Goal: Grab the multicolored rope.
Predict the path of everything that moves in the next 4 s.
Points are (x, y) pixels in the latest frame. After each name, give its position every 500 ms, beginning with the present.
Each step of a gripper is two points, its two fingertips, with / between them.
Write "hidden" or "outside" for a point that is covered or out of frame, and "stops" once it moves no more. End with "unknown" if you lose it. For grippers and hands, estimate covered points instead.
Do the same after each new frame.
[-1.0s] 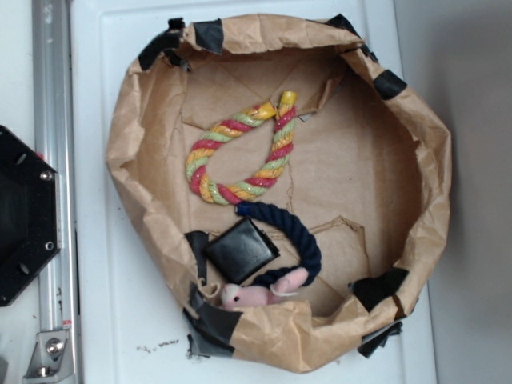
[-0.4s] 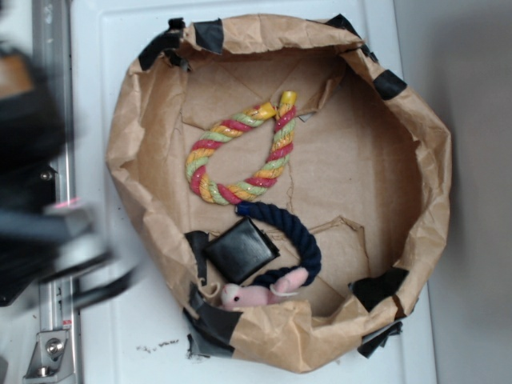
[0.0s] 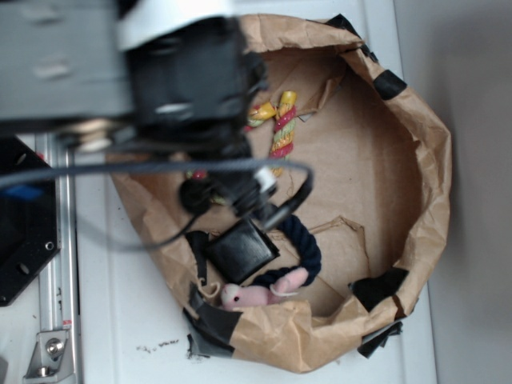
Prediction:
multicolored rope: (242, 153) (242, 153) (242, 153) (242, 153) (242, 153) (242, 153) (245, 153) (248, 152) (254, 146)
pink plush bunny: (259, 294) (259, 294) (259, 294) (259, 294) (259, 294) (259, 294) (261, 291) (254, 285) (254, 285)
robot's right gripper: (179, 101)/(234, 181) (206, 124)/(272, 173) (208, 125)/(274, 173) (238, 144)/(304, 178) (238, 159)/(301, 187) (226, 161)/(287, 189) (247, 173)/(300, 209) (273, 179)/(316, 211) (285, 175)/(308, 196)

